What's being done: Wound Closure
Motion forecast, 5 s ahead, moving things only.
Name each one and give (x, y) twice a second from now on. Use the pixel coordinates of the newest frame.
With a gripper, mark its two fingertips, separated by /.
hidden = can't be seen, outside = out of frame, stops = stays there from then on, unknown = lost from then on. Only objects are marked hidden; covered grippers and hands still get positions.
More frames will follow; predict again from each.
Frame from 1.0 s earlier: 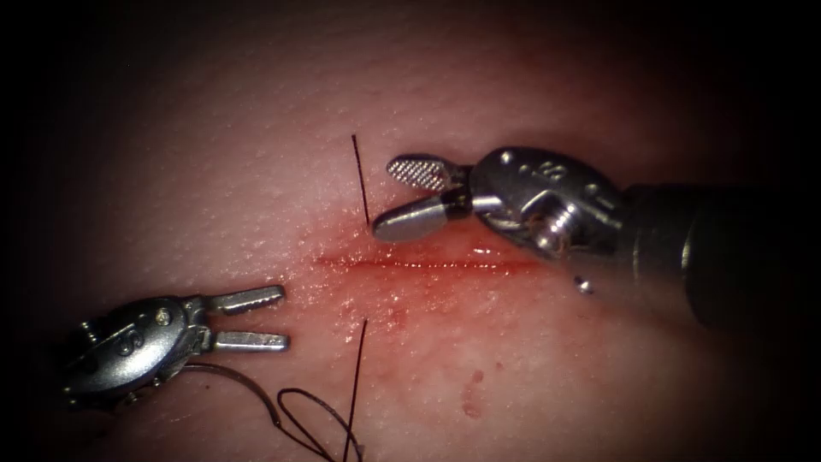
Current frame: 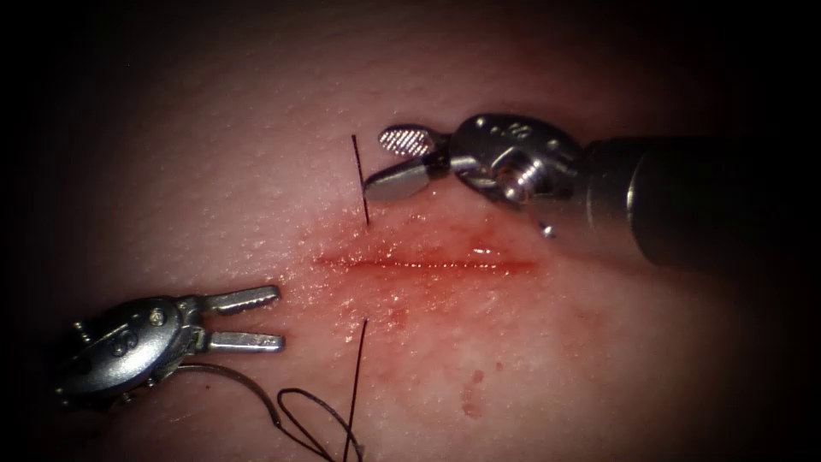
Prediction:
left gripper: (278, 293)/(282, 344) (277, 295)/(280, 343) (275, 298)/(278, 341) (274, 301)/(276, 339) (273, 304)/(275, 336) (271, 307)/(273, 333) (271, 308)/(272, 332) (271, 309)/(272, 334) (264, 289)/(269, 349) (288, 308)/(290, 357) (324, 317)/(322, 372)
right gripper: (378, 137)/(363, 191) (352, 150)/(335, 200) (335, 165)/(324, 190) (331, 170)/(325, 180) (335, 160)/(330, 171) (341, 150)/(336, 162) (339, 145)/(333, 157) (331, 141)/(326, 153) (343, 95)/(327, 157) (435, 133)/(423, 195) (482, 154)/(471, 219)

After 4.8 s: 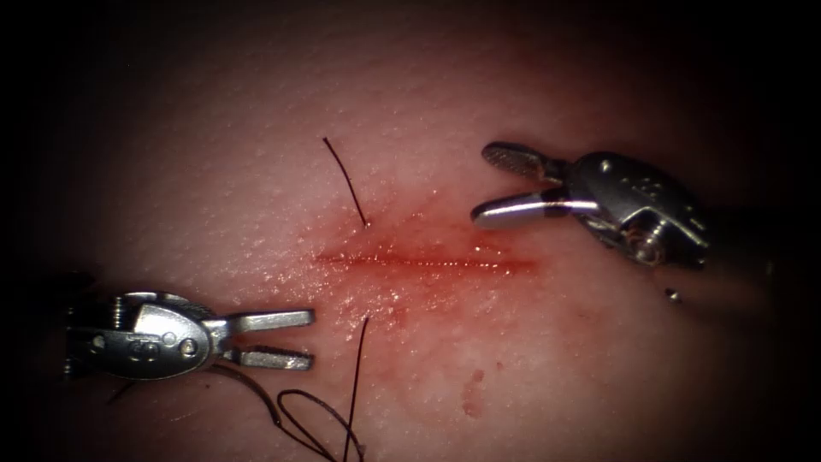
black suture thread: (357, 367) (357, 367) (358, 370) (359, 359) (357, 352) (355, 352) (345, 352) (314, 348) (309, 361) (311, 356) (313, 350)
curved suture needle: (205, 382) (205, 382) (217, 386) (221, 387) (213, 392) (207, 397) (206, 398) (192, 398) (188, 396) (191, 392) (194, 389)
left gripper: (313, 316)/(312, 363) (341, 318)/(337, 386) (382, 356)/(376, 410) (397, 420)/(391, 445) outside outside outside (298, 417)/(295, 435) (289, 350)/(287, 370) (289, 325)/(286, 345) (290, 318)/(287, 338)
right gripper: (481, 151)/(471, 216) (484, 158)/(471, 225) (483, 162)/(470, 229) (481, 167)/(468, 235) (479, 172)/(466, 240) (476, 178)/(464, 245) (473, 183)/(461, 250) (467, 180)/(457, 252) (443, 195)/(438, 271) (436, 200)/(432, 277) (435, 200)/(431, 278)

